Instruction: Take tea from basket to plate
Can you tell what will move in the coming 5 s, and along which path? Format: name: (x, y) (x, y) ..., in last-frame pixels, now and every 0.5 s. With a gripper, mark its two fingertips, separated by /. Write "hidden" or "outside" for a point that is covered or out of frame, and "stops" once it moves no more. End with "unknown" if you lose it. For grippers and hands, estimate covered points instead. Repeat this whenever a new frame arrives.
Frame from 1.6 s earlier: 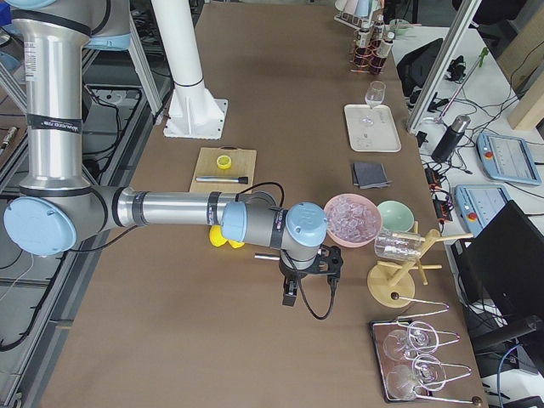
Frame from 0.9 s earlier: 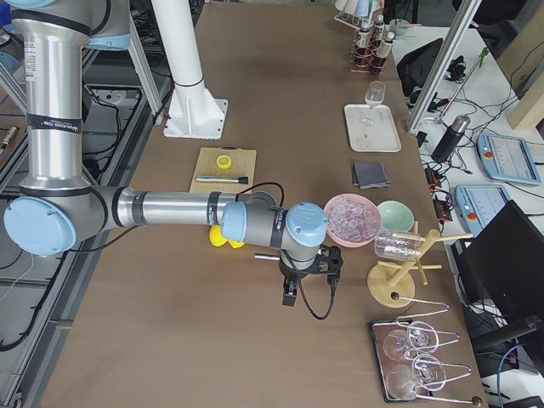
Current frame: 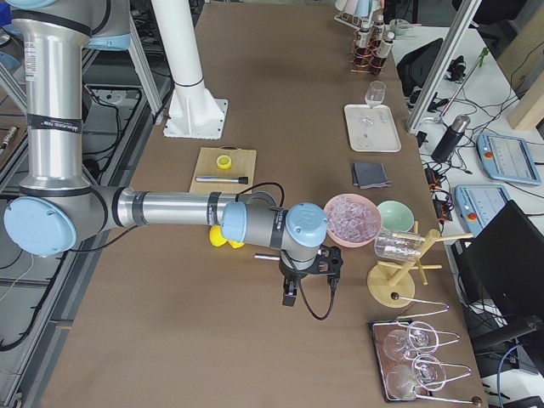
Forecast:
robot's left gripper: outside outside outside outside outside outside outside outside outside/(370, 1) (385, 3)/(373, 5) outside

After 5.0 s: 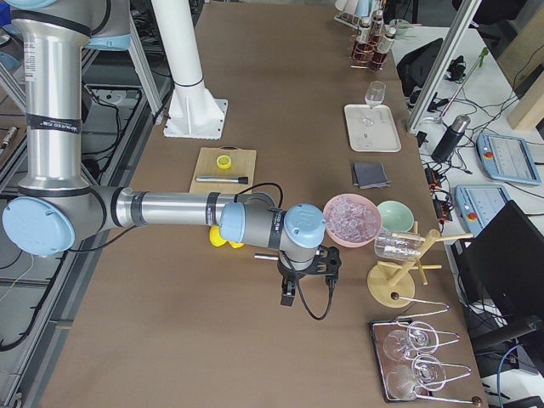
copper wire basket: (369, 44) (358, 40) (348, 36) (329, 35) (314, 44) (310, 61) (306, 78) (293, 91) (294, 97) (291, 104) (289, 107)
tea bottle: (382, 49) (371, 45) (359, 41) (340, 41) (326, 51) (322, 69) (319, 86) (307, 101) (307, 106) hidden (299, 116)
tea bottle: (361, 41) (351, 36) (340, 31) (321, 30) (306, 40) (302, 58) (297, 76) (285, 89) (284, 95) (282, 99) (280, 103)
tea bottle: (375, 33) (365, 30) (355, 26) (337, 25) (323, 33) (319, 49) (315, 64) (304, 80) (303, 83) (300, 90) (298, 92)
robot's left gripper: outside outside outside outside outside (316, 17)/(312, 18) (312, 34)/(307, 35) (305, 48)/(299, 49) (301, 54)/(296, 54) (299, 58)/(294, 58) (299, 61)/(293, 61)
robot's right gripper: (290, 267)/(286, 298) (289, 267)/(286, 298) (289, 267)/(285, 298) (288, 268)/(285, 299) (288, 269)/(284, 300) (293, 258)/(290, 288) (299, 232)/(301, 260) (324, 187)/(326, 211) (322, 155)/(323, 177) (313, 134)/(308, 156) (316, 110)/(308, 129)

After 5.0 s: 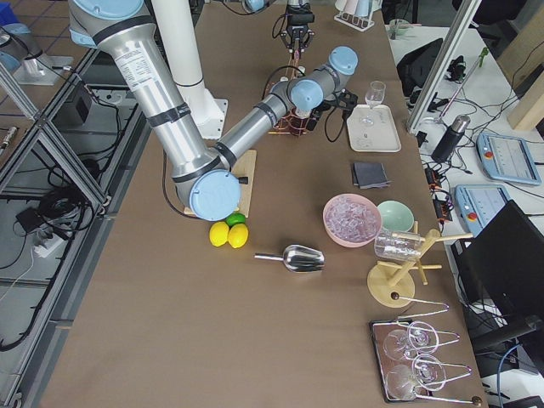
copper wire basket: (289, 107) (289, 107) (289, 107) (289, 106) (289, 106) (289, 106) (289, 106) (290, 105) (295, 100) (299, 93) (298, 76)
tea bottle: (299, 116) (299, 115) (299, 115) (298, 115) (299, 113) (303, 108) (311, 100) (319, 91) (347, 103) (371, 114) (376, 120)
tea bottle: (280, 103) (279, 103) (279, 103) (279, 104) (279, 104) (279, 104) hidden hidden hidden (290, 90) (292, 76)
tea bottle: (298, 92) (298, 92) (298, 92) (298, 92) (298, 92) (298, 92) (298, 91) (298, 91) (304, 85) (308, 79) (308, 69)
robot's left gripper: (299, 61)/(293, 61) (298, 60)/(293, 60) (298, 61)/(293, 61) (299, 61)/(293, 61) (299, 61)/(293, 62) (299, 62)/(294, 62) (299, 62)/(294, 62) (299, 61)/(294, 61) (301, 56)/(296, 57) (301, 46)/(295, 47) (312, 32)/(307, 33)
robot's right gripper: (316, 111)/(308, 130) (312, 93)/(302, 108) (311, 86)/(302, 100) (311, 86)/(303, 98) (308, 90)/(303, 96) (307, 87)/(303, 93) (312, 74)/(308, 80) (328, 65)/(322, 71) (360, 77)/(355, 84) (380, 89)/(376, 96) (382, 97)/(379, 104)

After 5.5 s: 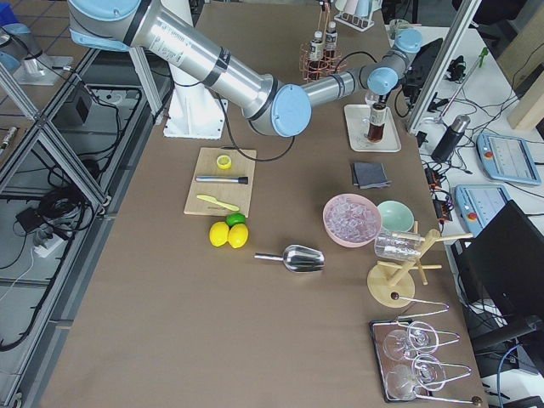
copper wire basket: (321, 56) (340, 43) (356, 36) (369, 38) (375, 40) (374, 41) (368, 42) (361, 43) (355, 44) stops
tea bottle: (315, 55) (332, 41) (348, 33) (363, 34) (369, 35) (367, 35) (361, 36) (355, 37) (350, 39) stops
tea bottle: (329, 45) (345, 34) (361, 27) (377, 26) (384, 25) (383, 25) (377, 28) (371, 31) (366, 33) stops
robot's left gripper: (327, 11)/(323, 13) outside outside outside outside outside outside outside outside outside/(369, 1) (373, 1)/(368, 3)
robot's right gripper: (381, 98)/(378, 105) (379, 99)/(377, 106) (379, 100)/(377, 107) (379, 97)/(376, 109) (376, 91)/(372, 109) (354, 107)/(352, 127) (320, 164)/(324, 185) (295, 228)/(298, 253) (291, 275)/(291, 305) (290, 282)/(293, 313) (294, 283)/(299, 313)

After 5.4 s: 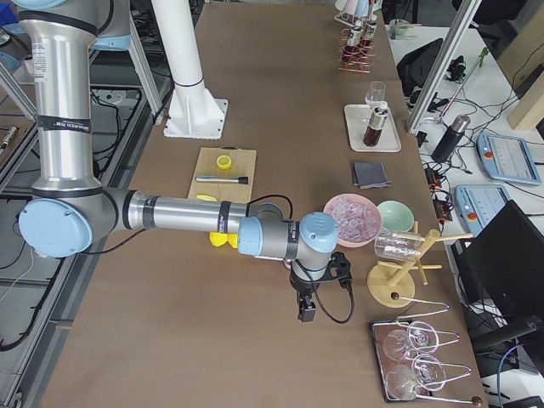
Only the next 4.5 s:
robot's left gripper: (373, 2)/(369, 3) (375, 1)/(367, 4) outside/(363, 2) outside/(361, 3) outside outside outside outside outside outside
robot's right gripper: (295, 287)/(301, 317) (297, 293)/(304, 323) (300, 288)/(306, 318) (305, 285)/(313, 315) stops

